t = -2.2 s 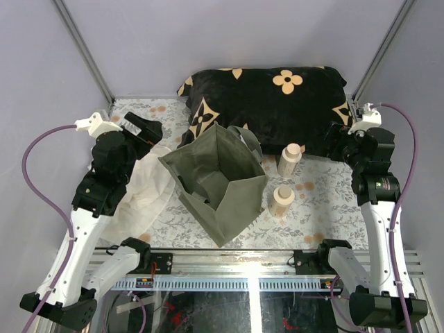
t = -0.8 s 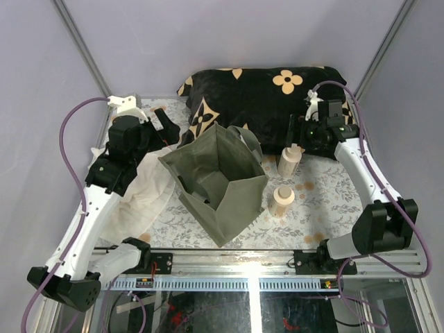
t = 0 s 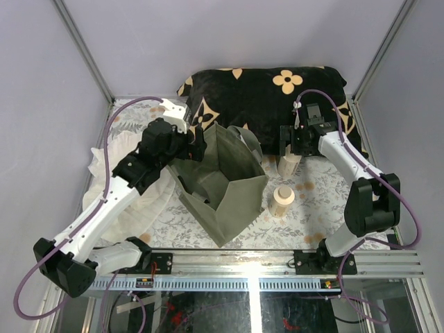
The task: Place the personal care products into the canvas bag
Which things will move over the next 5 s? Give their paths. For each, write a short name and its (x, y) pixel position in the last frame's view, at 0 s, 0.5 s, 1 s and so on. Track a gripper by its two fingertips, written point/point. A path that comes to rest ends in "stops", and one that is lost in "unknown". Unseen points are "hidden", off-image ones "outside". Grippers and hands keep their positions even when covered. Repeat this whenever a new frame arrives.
green canvas bag: (218, 182) (218, 181) (216, 180) (215, 178) (214, 178) (215, 178) (214, 179) stops
beige bottle: (289, 160) (290, 160) (291, 160) (275, 131) (244, 108) (214, 131) (210, 158) (203, 168) (203, 170) stops
robot's left gripper: (181, 137)/(206, 143) (187, 137)/(192, 138) (186, 140)/(186, 140) (184, 141)/(184, 141) (186, 139)/(186, 139) (189, 139)/(189, 139) (184, 139)/(185, 140) (182, 146)/(182, 146) (182, 146)/(182, 146) (180, 145)/(180, 145) (174, 143)/(174, 143)
robot's right gripper: (281, 155)/(304, 155) (281, 156)/(299, 155) (281, 156)/(299, 154) (273, 113)/(292, 108) (240, 107)/(256, 96) (210, 131)/(223, 118) (205, 157)/(218, 146) (197, 167)/(211, 156) (196, 166)/(212, 152) (198, 146)/(219, 131) (234, 140)/(260, 130)

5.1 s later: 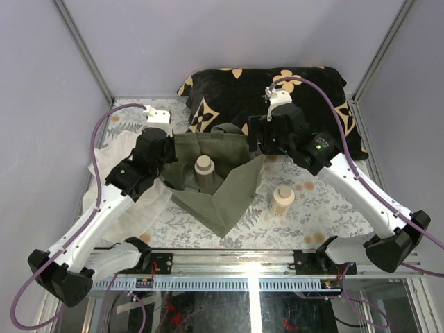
green canvas bag: (211, 178) (198, 179) (191, 182) stops
beige bottle: (205, 172) (189, 179) (182, 182) stops
white bottle with dark cap: hidden (236, 150) (236, 150) (236, 150) (235, 150) (231, 148) (230, 147) (244, 134) (251, 107) (230, 102) (201, 123)
robot's left gripper: (171, 143)/(171, 143) (149, 158)/(149, 158) (139, 162)/(140, 162) (146, 162)/(146, 162) (148, 160)/(149, 160) (149, 160)/(149, 160) (151, 158)/(151, 158) (152, 158)/(152, 158) (157, 155)/(157, 155) stops
robot's right gripper: (248, 139)/(275, 133) (251, 130)/(278, 126) (243, 137)/(267, 132) (234, 150)/(251, 136) (232, 157)/(242, 136) (232, 156)/(238, 136) (230, 150)/(234, 139) (244, 143)/(252, 134) (254, 96)/(267, 86) (231, 95)/(240, 84) (202, 107)/(207, 95)

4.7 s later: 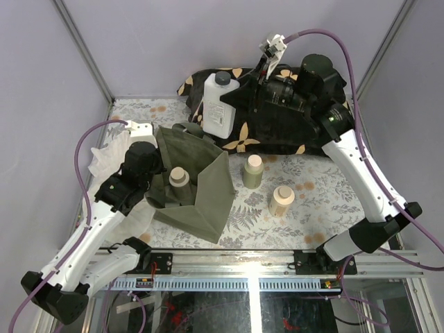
green canvas bag: (191, 182) (191, 182) (195, 182) (197, 182) (198, 181) (201, 180) (201, 178) (193, 179) (184, 177) stops
beige bottle: (180, 183) (180, 183) (184, 182) (185, 179) (189, 177) (197, 176) (197, 176) (191, 177) (177, 176) stops
white bottle with dark cap: (220, 105) (192, 132) (195, 159) (202, 178) (212, 181) (219, 182) (219, 182) (204, 188) (194, 193) stops
robot's left gripper: (158, 154)/(159, 154) (159, 154)/(159, 154) (157, 150)/(158, 150) (158, 150)/(158, 150) (161, 149)/(161, 149) (162, 149)/(163, 148) (159, 148)/(159, 148) (141, 152)/(142, 152) (136, 154)/(136, 153) stops
robot's right gripper: (220, 96)/(227, 85) (191, 122)/(195, 110) (190, 150)/(195, 141) (198, 173)/(202, 162) (214, 181)/(220, 169) (216, 173)/(230, 151) (240, 125)/(269, 112) (267, 128)/(295, 125) (249, 148)/(272, 146) (243, 165)/(265, 162) (243, 173)/(264, 169)

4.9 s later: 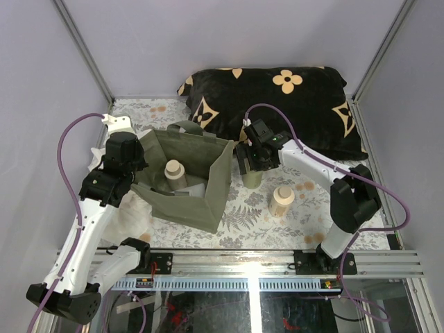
green bottle with cream cap: (253, 172) (253, 171) (258, 169) (257, 112) (222, 103) (189, 140) (182, 159) (174, 162) (171, 160) (183, 154) (209, 162)
robot's left gripper: (137, 154)/(137, 154) (137, 154)/(138, 153) (139, 153)/(139, 153) (140, 152)/(141, 152) (142, 151)/(142, 151) (144, 150)/(144, 150) stops
robot's right gripper: (242, 173)/(264, 169) (245, 171)/(263, 166) (250, 170)/(267, 163) (248, 114)/(269, 105) (221, 105)/(236, 90) (191, 143)/(200, 126) (178, 160)/(189, 146) (168, 163)/(179, 148) (167, 163)/(179, 147) (179, 158)/(192, 142) (206, 165)/(221, 149)

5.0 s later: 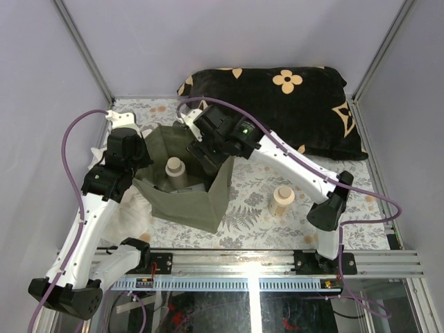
green bottle with cream cap: (210, 162) (210, 175) (211, 178) (212, 181) stops
beige bottle: (282, 200) (282, 200) (282, 200) (282, 200) (282, 200) (282, 200) (282, 200) (282, 200) (284, 198) (274, 118) (239, 115)
robot's right gripper: (207, 165)/(221, 149) (208, 173)/(221, 157) (209, 176)/(222, 160) (205, 168)/(220, 150) (240, 128)/(267, 118) (279, 180)/(306, 178) (273, 190)/(298, 189) (272, 200)/(295, 198) (273, 198)/(292, 194) (267, 118)/(289, 110) (236, 117)/(252, 104)

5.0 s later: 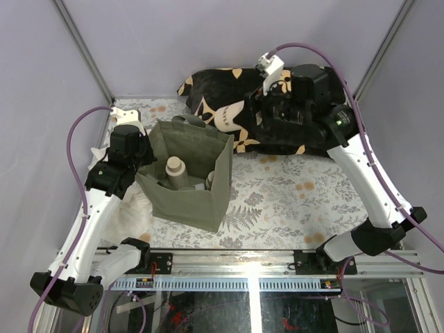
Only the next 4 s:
beige bottle: (236, 115) (191, 157) (170, 177) (169, 178) (170, 180) (169, 180) (164, 182) stops
robot's left gripper: (151, 148)/(151, 148) (150, 149)/(151, 149) (150, 152)/(150, 152) (150, 152)/(151, 151) (148, 152)/(148, 152) (147, 151)/(148, 151) (141, 150)/(154, 147) (120, 134)/(150, 127) (103, 125)/(132, 116)
robot's right gripper: (234, 119)/(249, 106) (191, 161)/(201, 144) (167, 178)/(177, 163) (168, 178)/(181, 163) (167, 183)/(180, 170) (163, 180)/(180, 163) (178, 151)/(200, 130) (232, 122)/(256, 109) (282, 131)/(306, 127)

